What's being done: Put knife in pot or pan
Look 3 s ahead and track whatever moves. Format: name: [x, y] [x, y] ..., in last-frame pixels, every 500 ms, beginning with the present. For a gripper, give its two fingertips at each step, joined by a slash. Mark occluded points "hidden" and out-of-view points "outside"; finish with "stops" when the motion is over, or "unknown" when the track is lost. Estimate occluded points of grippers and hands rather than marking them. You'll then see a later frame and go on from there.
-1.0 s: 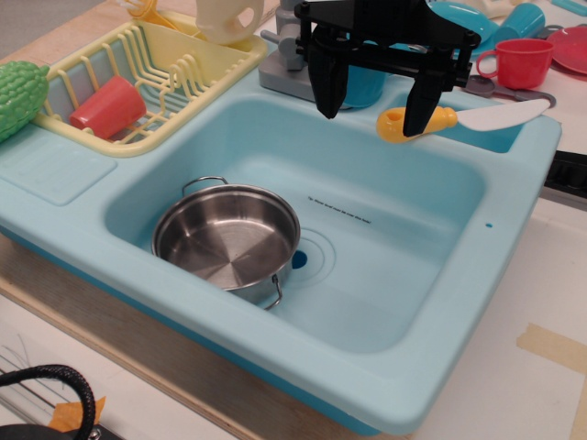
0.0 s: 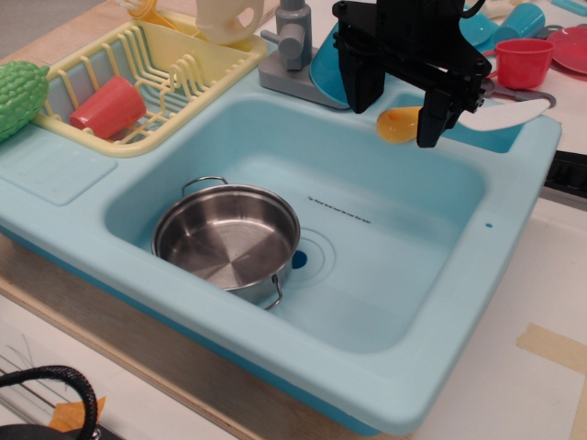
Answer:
toy knife with yellow handle: [460, 119] [460, 119] [457, 119] [449, 119] [436, 119] [383, 117] [324, 117]
black gripper: [360, 112]/[426, 146] [386, 104]/[451, 137] [396, 114]/[459, 144] [402, 118]/[449, 142] [402, 127]/[432, 142] [344, 135]/[377, 151] [283, 142]/[316, 158]

